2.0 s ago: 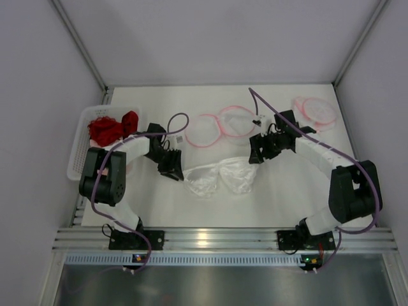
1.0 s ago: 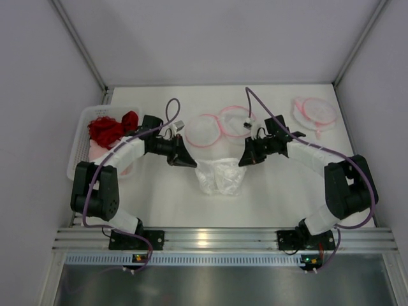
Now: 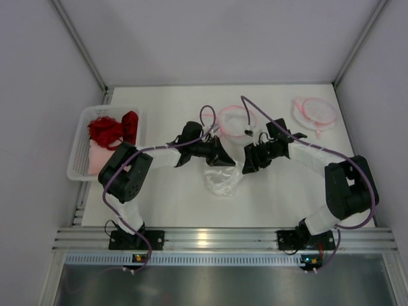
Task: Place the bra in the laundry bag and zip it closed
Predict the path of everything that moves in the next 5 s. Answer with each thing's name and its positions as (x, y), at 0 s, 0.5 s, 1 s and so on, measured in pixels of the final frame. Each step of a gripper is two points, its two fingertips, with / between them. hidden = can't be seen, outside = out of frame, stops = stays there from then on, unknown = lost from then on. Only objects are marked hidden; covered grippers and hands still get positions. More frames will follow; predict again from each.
white satin bra: (223, 178) (222, 178) (221, 178) (221, 178) (223, 169) (229, 153) (228, 154) (225, 158) (211, 146) (196, 127) (194, 128)
robot's left gripper: (235, 164)/(235, 164) (228, 165)/(232, 163) (200, 157)/(204, 155) (200, 162)/(204, 159) (198, 161)/(203, 158) (195, 136)/(203, 136) (205, 122)/(211, 131) (218, 142)/(223, 152) (217, 147)/(217, 147) (189, 124)/(189, 124) (187, 125)/(187, 125)
robot's right gripper: (244, 172)/(250, 168) (247, 163)/(259, 159) (233, 169)/(245, 163) (224, 179)/(237, 172) (227, 174)/(227, 174) (246, 134)/(246, 134) (240, 144)/(240, 144) (229, 150)/(229, 150) (225, 150)/(230, 140) (234, 118)/(246, 111) (246, 111)/(250, 108)

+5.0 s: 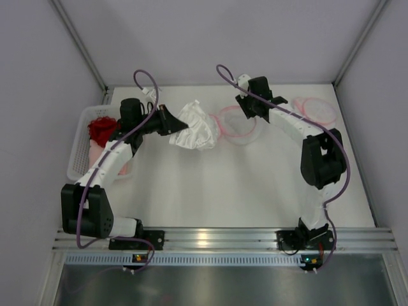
white satin bra: (194, 128) (191, 140) (205, 174) (209, 156) (221, 170) (222, 177) (220, 170) (223, 162) (226, 168) stops
pink-trimmed mesh laundry bag: (224, 127) (225, 133) (217, 151) (218, 154) (217, 168) (217, 173) (216, 175) (223, 155) (226, 159) (222, 161) (222, 161)
robot's left gripper: (187, 125)/(187, 125) (184, 139)/(184, 139) (200, 170)/(200, 170) (204, 148)/(204, 148) (218, 168)/(218, 168) (219, 176)/(220, 176) (217, 168)/(217, 168) (217, 156)/(217, 156) (218, 167)/(222, 165) (200, 137)/(210, 137) (187, 162)/(198, 156)
robot's right gripper: (246, 111)/(250, 108) (242, 128)/(242, 128) (237, 145)/(237, 145) (240, 151)/(240, 151) (235, 145)/(235, 145) (235, 145)/(235, 145) (236, 152)/(236, 152) (233, 164)/(233, 164) (232, 165)/(232, 165) (238, 170)/(238, 170) (241, 171)/(241, 171)

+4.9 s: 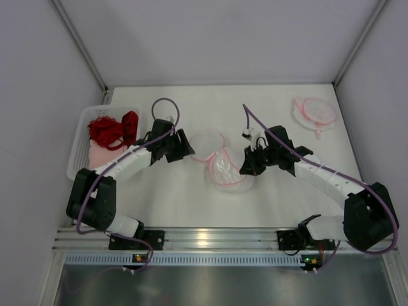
white satin bra: (227, 170) (228, 170) (227, 171) (224, 174) (222, 177) stops
pink-trimmed mesh laundry bag: (222, 161) (222, 160) (222, 161) (220, 163) (220, 171) (221, 179) stops
robot's left gripper: (183, 157)/(194, 152) (196, 160)/(201, 157) (190, 136)/(190, 136) (196, 155)/(196, 155) (200, 151)/(200, 151) (203, 180)/(203, 191) (196, 180)/(198, 184) (187, 190)/(187, 190) (219, 147)/(219, 147) (189, 152)/(189, 152) (200, 173)/(200, 173)
robot's right gripper: (240, 171)/(240, 171) (241, 171)/(241, 171) (248, 162)/(248, 162) (244, 161)/(244, 161) (243, 163)/(243, 163) (253, 165)/(261, 161) (256, 160)/(263, 156) (257, 159)/(264, 155) (263, 159)/(270, 155) (264, 161)/(272, 156) (261, 164)/(275, 155)

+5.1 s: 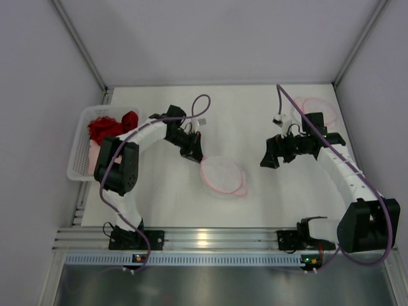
white satin bra: (222, 177) (218, 177) (220, 176) (220, 177) (225, 160) stops
pink-trimmed mesh laundry bag: (222, 177) (218, 175) (220, 175) (220, 176) (225, 158) (224, 156) (224, 158) stops
robot's left gripper: (205, 164)/(205, 164) (204, 147)/(205, 147) (197, 161)/(198, 161) (201, 163)/(202, 163) (206, 143)/(208, 143) (202, 141)/(209, 140) (206, 136)/(212, 136) (212, 138)/(217, 139) (219, 149)/(219, 149) (219, 148)/(219, 148) (217, 144)/(217, 144)
robot's right gripper: (261, 164)/(275, 155) (259, 164)/(272, 156) (240, 167)/(249, 165) (237, 170)/(237, 170) (241, 151)/(241, 151) (238, 150)/(238, 150) (235, 154)/(235, 154) (237, 156)/(237, 156) (237, 154)/(237, 154) (247, 140)/(257, 136) (244, 161)/(253, 166)

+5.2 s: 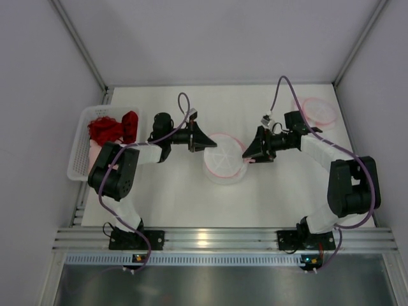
white satin bra: (225, 161) (223, 161) (222, 163) (222, 165) (222, 166) (222, 167) (221, 168) (221, 168) (220, 169) (220, 169) (219, 163)
pink-trimmed mesh laundry bag: (225, 159) (222, 160) (221, 162) (221, 165) (221, 166) (220, 167) (219, 168) (219, 168) (218, 169) (219, 168) (219, 163)
robot's left gripper: (217, 145)/(217, 145) (218, 147)/(218, 147) (213, 133)/(215, 131) (213, 139)/(217, 149) (224, 188)/(221, 193) (232, 188)/(227, 192) (234, 184)/(230, 187) (231, 184)/(231, 184) (228, 186)/(228, 186) (221, 196)/(221, 196) (211, 209)/(211, 209)
robot's right gripper: (242, 156)/(249, 161) (236, 160)/(238, 162) (236, 159)/(236, 159) (235, 165)/(235, 165) (234, 164)/(234, 164) (232, 166)/(232, 166) (231, 167)/(231, 167) (231, 167)/(231, 167) (231, 168)/(231, 168) (229, 160)/(229, 160) (230, 156)/(230, 156)

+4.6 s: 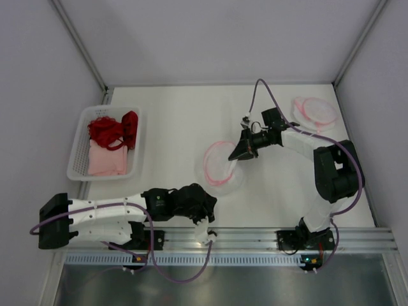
robot's left gripper: (216, 201)/(216, 201) (211, 207)/(211, 208) (210, 178)/(214, 185) (210, 187)/(216, 190) (214, 181)/(220, 183) (217, 183)/(217, 183) (208, 180)/(208, 180) (208, 179)/(208, 179) (217, 173)/(217, 173) (218, 172)/(218, 172) (217, 168)/(217, 168)
robot's right gripper: (229, 159)/(229, 159) (230, 155)/(230, 155) (230, 162)/(230, 162) (228, 159)/(228, 159) (228, 159)/(228, 159) (228, 158)/(228, 158) (231, 159)/(231, 159) (231, 144)/(238, 149) (238, 155)/(246, 159) (228, 166)/(238, 170) (230, 167)/(239, 173)

